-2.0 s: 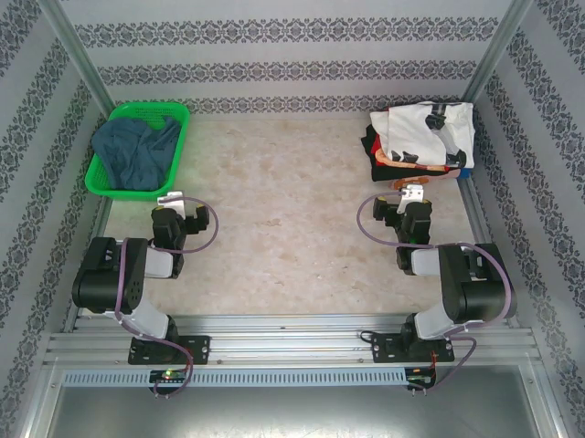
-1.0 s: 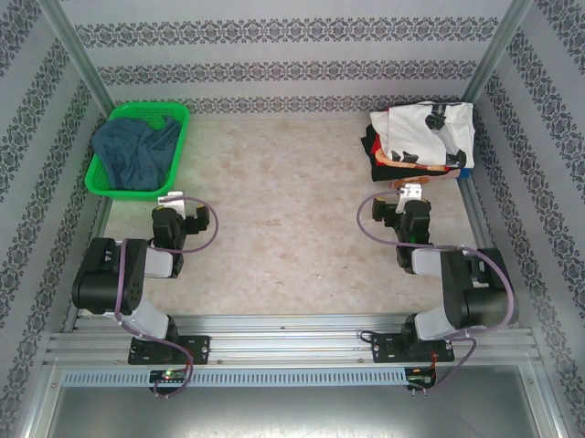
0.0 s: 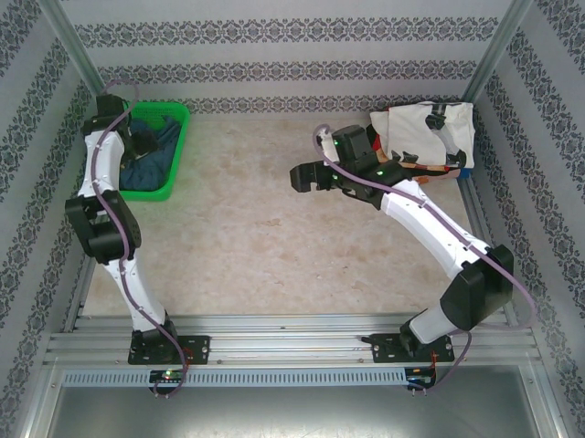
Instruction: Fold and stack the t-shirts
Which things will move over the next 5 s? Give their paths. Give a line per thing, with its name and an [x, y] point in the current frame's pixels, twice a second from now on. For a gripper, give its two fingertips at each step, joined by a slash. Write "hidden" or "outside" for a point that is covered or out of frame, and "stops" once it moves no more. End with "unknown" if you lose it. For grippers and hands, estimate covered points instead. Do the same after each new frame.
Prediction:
blue t-shirt: [136, 151] [137, 151] [137, 149] [136, 137] [188, 126] [251, 152] [265, 194] [263, 195] [262, 195] [262, 195] [276, 178]
robot's left gripper: [124, 165]/[150, 150] [139, 178]/[158, 168] [155, 177]/[155, 177] [136, 95]/[136, 95] [163, 4]/[163, 4] [247, 67]/[247, 67] [234, 144]/[234, 143] [215, 173]/[234, 160] [194, 182]/[222, 169] [186, 180]/[215, 168] [182, 170]/[212, 159]
robot's right gripper: [296, 176]/[326, 171] [291, 182]/[321, 177] [286, 183]/[316, 178] [283, 179]/[312, 175] [288, 180]/[318, 178] [302, 171]/[332, 172] [294, 192]/[321, 192] [273, 204]/[298, 203] [252, 216]/[273, 210] [267, 203]/[267, 203] [279, 121]/[280, 121]

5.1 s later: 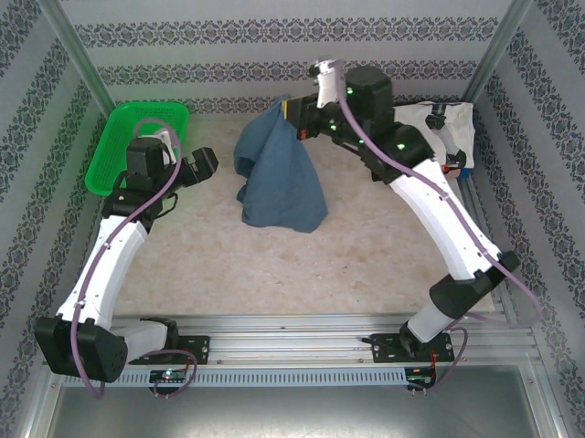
blue t-shirt: [279, 174] [279, 168] [270, 155] [289, 183] [312, 208] [314, 210] [306, 204] [286, 188] [260, 167] [274, 178] [274, 156]
robot's left gripper: [181, 167]/[211, 156] [184, 160]/[213, 151] [183, 164]/[212, 155] [211, 160]/[239, 155] [263, 238]/[289, 244] [274, 252]/[297, 258] [286, 246]/[286, 246] [241, 133]/[242, 133] [207, 73]/[207, 73] [220, 71]/[221, 72] [211, 78]/[212, 78]
robot's right gripper: [285, 105]/[285, 105] [270, 78]/[271, 78] [265, 24]/[265, 24] [347, 75]/[348, 76] [371, 113]/[371, 113] [371, 132]/[371, 132] [371, 140]/[371, 140] [369, 145]/[370, 146] [359, 162]/[359, 162] [377, 156]/[377, 157] [379, 150]/[380, 150]

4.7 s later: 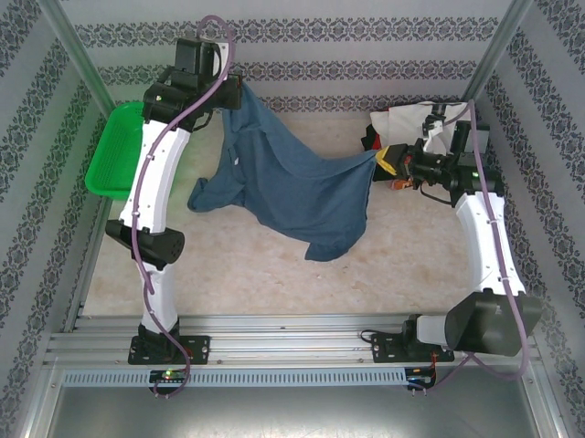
blue t-shirt: [280, 182] [270, 139] [277, 203] [287, 205] [293, 194] [293, 194] [293, 194] [293, 195] [297, 197] [302, 200] [302, 199]
robot's left gripper: [233, 86]/[234, 86] [185, 70]/[186, 70] [200, 77]/[200, 78] [236, 113]/[236, 113] [216, 120]/[246, 114] [213, 230]/[233, 222] [204, 237]/[221, 231] [204, 240]/[209, 238] [208, 205]/[209, 205] [231, 195]/[231, 195] [232, 183]/[232, 182]
robot's right gripper: [377, 157]/[377, 157] [384, 148]/[384, 149] [388, 137]/[388, 137] [374, 142]/[374, 142] [371, 158]/[386, 169] [365, 236]/[382, 246] [363, 237]/[379, 247] [359, 233]/[377, 244] [361, 238]/[380, 249] [363, 252]/[381, 260] [373, 255]/[379, 257]

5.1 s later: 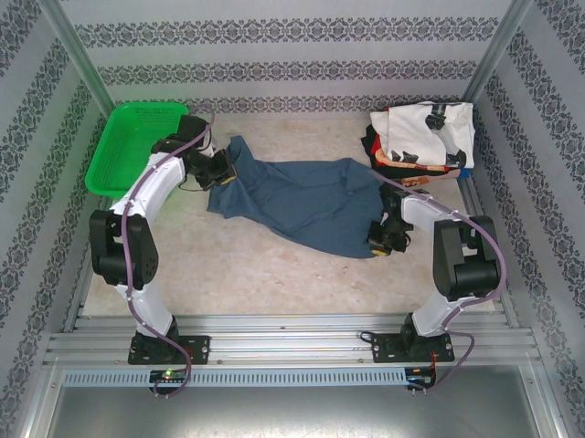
robot's left gripper: [232, 177]/[232, 177] [234, 178]/[234, 178] [235, 179]/[235, 179] [236, 184]/[236, 184] [237, 184]/[237, 184] [235, 190]/[248, 180] [225, 187]/[243, 178] [246, 200]/[257, 191] [264, 202]/[273, 196] [262, 199]/[269, 194] [264, 198]/[264, 198]
robot's right gripper: [376, 252]/[377, 253] [382, 246]/[383, 246] [375, 222]/[385, 226] [374, 244]/[385, 254] [376, 255]/[385, 266] [385, 264]/[385, 264] stops

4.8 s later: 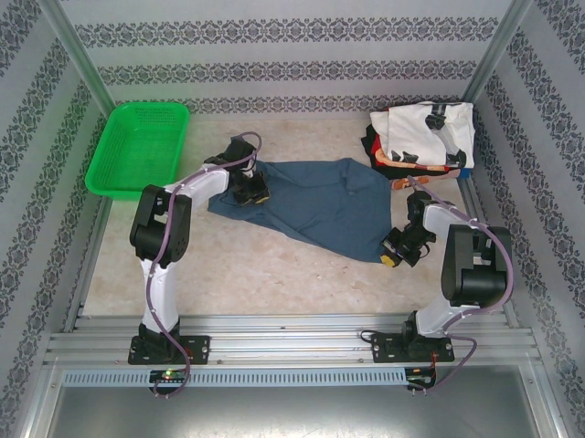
blue t-shirt: [305, 200] [298, 190] [290, 184] [282, 215] [283, 166] [286, 93] [283, 95] [279, 96] [276, 98] [274, 121] [272, 144]
robot's left gripper: [265, 198]/[266, 198] [241, 163]/[242, 163] [192, 157]/[193, 157] [178, 226]/[179, 225] [197, 92]/[197, 91] [173, 2]/[173, 1] outside outside outside outside [172, 74]/[172, 74]
robot's right gripper: [384, 261]/[384, 262] [385, 231]/[386, 231] [404, 209]/[405, 210] [400, 242]/[400, 243] [397, 138]/[397, 138] [407, 47]/[407, 48] [418, 48]/[418, 48] [429, 29]/[429, 30] [421, 29]/[421, 30] [435, 19]/[435, 19] [410, 137]/[410, 138]

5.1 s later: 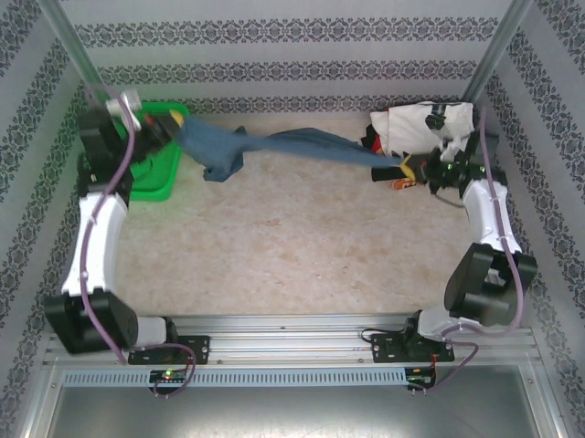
blue t-shirt: [271, 149] [273, 176] [275, 203] [276, 231] [275, 227] [274, 223] [273, 221] stops
robot's left gripper: [179, 116]/[179, 116] [180, 237]/[180, 236] [163, 281]/[163, 281] [165, 284]/[166, 284] [170, 256]/[170, 256] [172, 242]/[172, 242] [172, 237]/[172, 237] [173, 232]/[173, 232] [177, 222]/[177, 221] [182, 219]/[185, 218] [166, 222]/[187, 203]
robot's right gripper: [402, 163]/[402, 164] [388, 236]/[388, 237] [392, 275]/[392, 275] [401, 284]/[401, 285] [393, 264]/[393, 264] [389, 250]/[389, 251] [384, 245]/[385, 246] [380, 238]/[380, 239] [378, 239]/[379, 240] [378, 240]/[378, 241] [371, 222]/[388, 235]

